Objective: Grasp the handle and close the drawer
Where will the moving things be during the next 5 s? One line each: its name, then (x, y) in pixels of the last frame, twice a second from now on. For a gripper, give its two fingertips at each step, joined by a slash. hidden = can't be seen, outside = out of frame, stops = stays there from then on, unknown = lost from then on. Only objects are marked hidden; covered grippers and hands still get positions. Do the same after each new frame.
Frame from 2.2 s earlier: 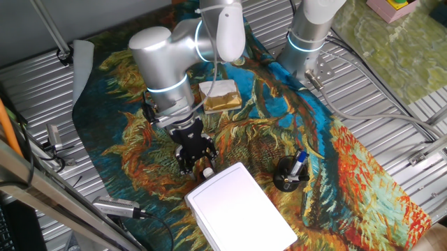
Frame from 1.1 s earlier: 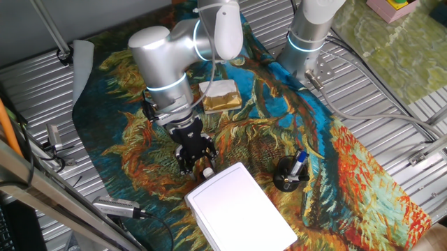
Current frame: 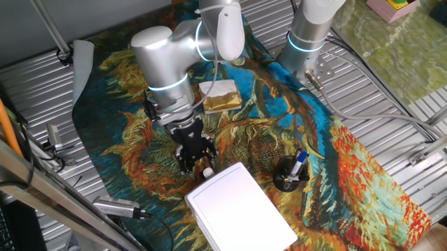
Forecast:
gripper: (212, 168)/(196, 178) (212, 169)/(197, 177) (208, 172)/(201, 176) (206, 173)/(204, 174) (206, 173)/(204, 174) (206, 173)/(204, 174) (206, 173)/(204, 174) (205, 173)/(204, 174) (204, 164)/(204, 164) (204, 166)/(202, 167) (210, 161)/(196, 168)

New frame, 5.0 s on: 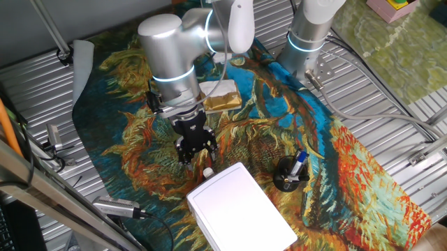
gripper: (210, 161)/(196, 168) (215, 158)/(190, 169) (215, 162)/(192, 173) (215, 167)/(192, 178) (216, 168)/(193, 179) (216, 168)/(193, 179) (216, 168)/(193, 179) (213, 170)/(196, 179) (213, 169)/(197, 179) (213, 169)/(197, 179) (211, 175)/(195, 185)

